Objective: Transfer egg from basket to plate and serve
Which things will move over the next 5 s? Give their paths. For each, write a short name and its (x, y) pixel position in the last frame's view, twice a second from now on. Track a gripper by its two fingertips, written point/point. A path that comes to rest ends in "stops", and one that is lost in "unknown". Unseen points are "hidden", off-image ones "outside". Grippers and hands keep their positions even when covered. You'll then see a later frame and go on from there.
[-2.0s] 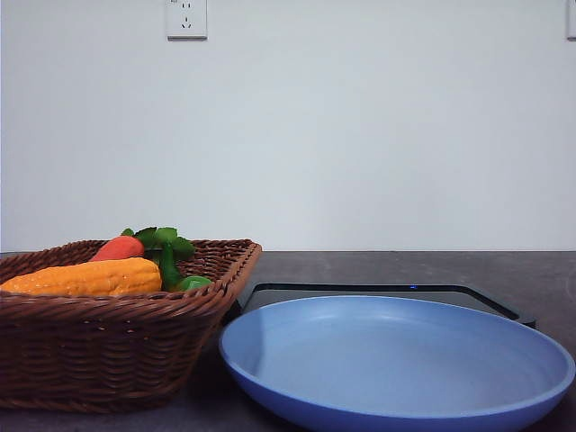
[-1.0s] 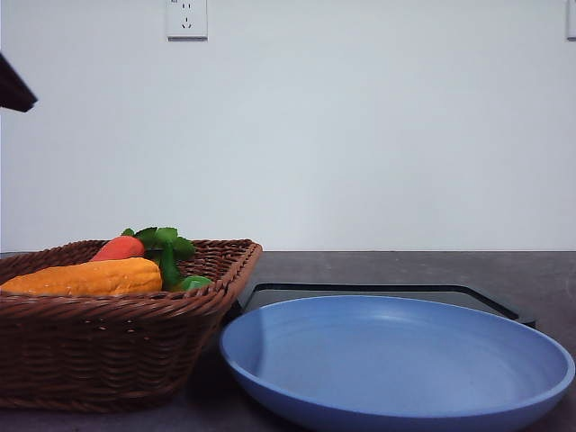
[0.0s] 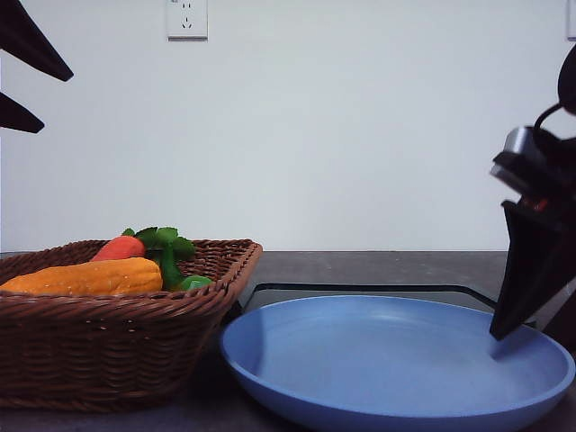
blue plate: (397, 364) (404, 363) (427, 260) (434, 230) (449, 217) (454, 217) (454, 217) (452, 215) (446, 205) (443, 210) (442, 225)
brown egg: hidden hidden hidden hidden hidden hidden hidden hidden (296, 95) (327, 122) (386, 171)
robot's left gripper: (57, 122)/(74, 87) (59, 125)/(79, 82) (99, 193)/(127, 154) (147, 271)/(167, 269) (146, 321)/(156, 329) (132, 336)/(142, 351) (117, 342)/(128, 356) (112, 350)/(116, 356) (215, 223)/(223, 222) (424, 63)/(438, 51) (457, 185)/(480, 185)
robot's right gripper: (499, 343)/(525, 359) (512, 359)/(512, 359) (529, 260)/(529, 260) (539, 226)/(539, 226) (556, 217)/(556, 217) (561, 217)/(561, 217) (561, 217)/(561, 217) (561, 217)/(561, 217) (560, 216)/(560, 216) (556, 224)/(556, 224) (564, 235)/(564, 235)

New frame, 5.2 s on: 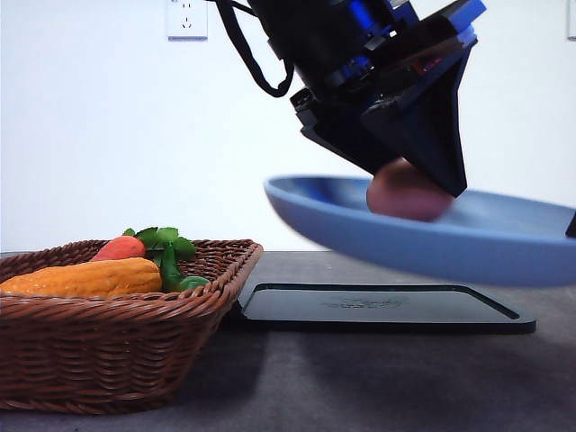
blue plate: (441, 231) (414, 260) (382, 275) (373, 289) stops
brown egg: (409, 191) (410, 235) (377, 268) (319, 280) (303, 275) (308, 275) (312, 275) (315, 274) stops
robot's left gripper: (442, 185)/(481, 186) (362, 75)/(396, 62) outside outside outside (129, 1)/(129, 1) (39, 112)/(39, 112) (32, 116)/(32, 116) (14, 108)/(14, 108) outside outside
robot's right gripper: (564, 239)/(564, 239) (544, 277)/(544, 277) (457, 272)/(457, 272) (436, 283)/(457, 295) (456, 207)/(470, 215) (484, 128)/(484, 128) (511, 153)/(511, 153) (501, 150)/(501, 150) (498, 143)/(498, 143) stops

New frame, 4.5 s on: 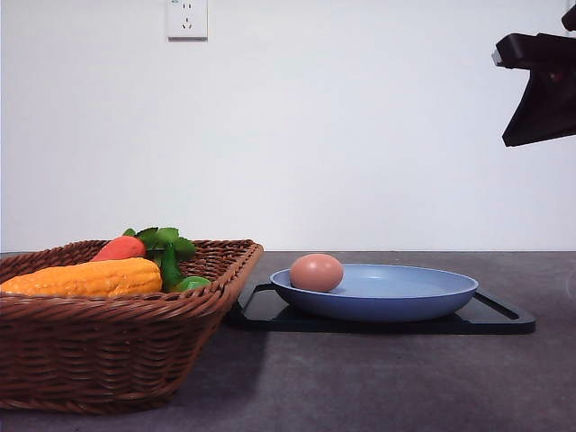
robot's right gripper: (498, 143)/(498, 143) (499, 144)/(499, 144) (498, 143)/(498, 143) (499, 143)/(499, 143) outside outside outside stops

